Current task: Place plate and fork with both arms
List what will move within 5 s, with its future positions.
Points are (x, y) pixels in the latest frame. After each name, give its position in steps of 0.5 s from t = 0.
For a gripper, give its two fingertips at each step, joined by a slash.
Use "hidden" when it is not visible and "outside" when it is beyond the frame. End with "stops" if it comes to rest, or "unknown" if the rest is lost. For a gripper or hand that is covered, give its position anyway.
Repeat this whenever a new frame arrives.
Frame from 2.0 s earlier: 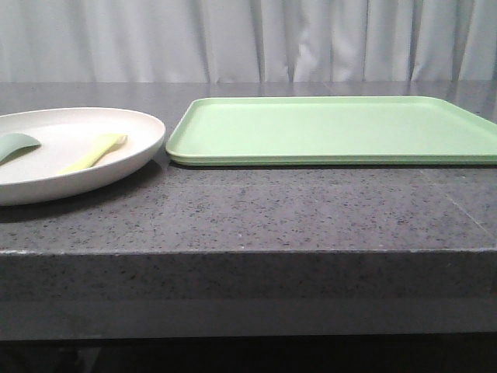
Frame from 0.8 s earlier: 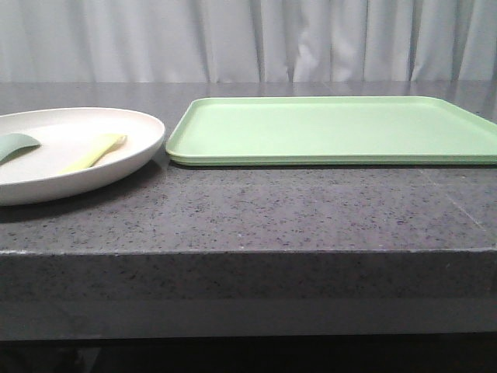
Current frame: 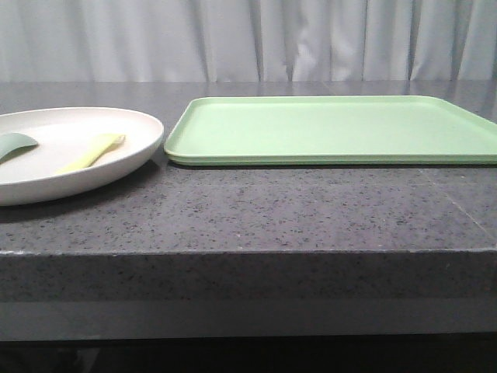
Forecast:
pale pink plate: (50, 155) (50, 155) (50, 155) (50, 155) (50, 155) (50, 155) (50, 155) (48, 152) (61, 100) (199, 59) (330, 89)
yellow fork: (92, 155) (92, 155) (92, 155) (92, 155) (92, 155) (92, 155) (92, 155) (88, 152) (101, 106) (244, 61) (362, 93)
gray-green spoon: (6, 151) (6, 151) (6, 151) (6, 151) (6, 151) (6, 151) (6, 151) (5, 144) (17, 93) (159, 59) (284, 91)
robot's left gripper: outside outside outside outside outside outside outside outside outside (90, 49)/(91, 48) (234, 85)/(236, 84)

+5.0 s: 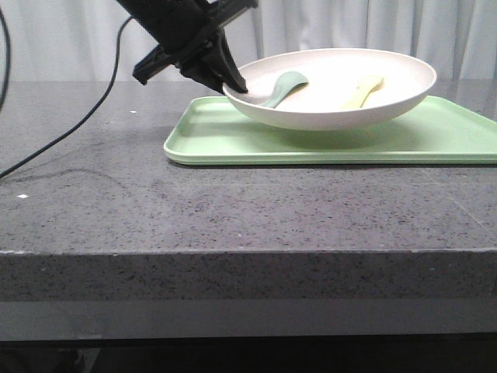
pale pink plate: (329, 89) (337, 109) (337, 117) stops
yellow fork: (362, 92) (368, 113) (368, 121) (367, 122) (367, 122) (367, 122) (367, 122) (367, 122) (367, 122) (367, 122) (356, 122)
gray-green spoon: (283, 90) (292, 111) (294, 116) stops
robot's left gripper: (232, 84)/(234, 83) (245, 109)/(247, 108) (246, 109)/(252, 105) (236, 103)/(259, 90) (211, 56)/(211, 56) (105, 10)/(105, 10) outside outside outside stops
robot's right gripper: outside outside outside outside outside outside outside outside (338, 68)/(393, 83) (328, 105)/(381, 117) (338, 113)/(374, 121)

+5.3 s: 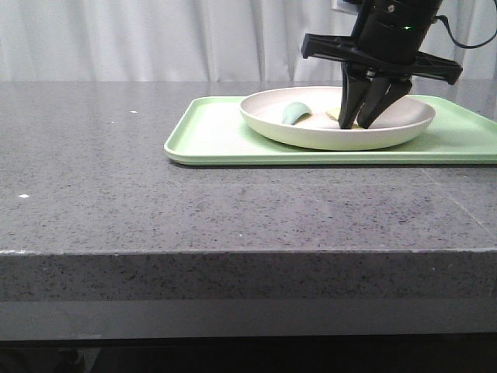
yellow fork: (349, 122) (349, 121) (351, 95) (390, 78) (443, 78) (462, 97) (458, 129) stops
robot's right gripper: (349, 116)/(364, 119) (349, 116)/(363, 119) (345, 85)/(359, 88) (382, 69)/(397, 72) (446, 68)/(461, 71) (448, 110)/(463, 112) (445, 118)/(462, 120) (463, 43)/(482, 46) outside outside outside

